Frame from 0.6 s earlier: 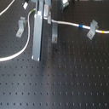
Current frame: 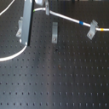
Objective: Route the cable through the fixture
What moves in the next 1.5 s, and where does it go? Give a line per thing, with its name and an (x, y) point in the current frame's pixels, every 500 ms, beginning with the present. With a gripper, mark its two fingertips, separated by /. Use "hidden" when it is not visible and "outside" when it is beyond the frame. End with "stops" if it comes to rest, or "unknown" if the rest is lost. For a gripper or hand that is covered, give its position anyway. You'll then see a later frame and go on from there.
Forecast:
white cable with colored bands: (51, 12) (51, 18) (51, 19) (52, 24)
robot gripper: (48, 14)/(47, 10) (48, 20)/(47, 16) (48, 21)/(48, 18) (49, 28)/(48, 24)

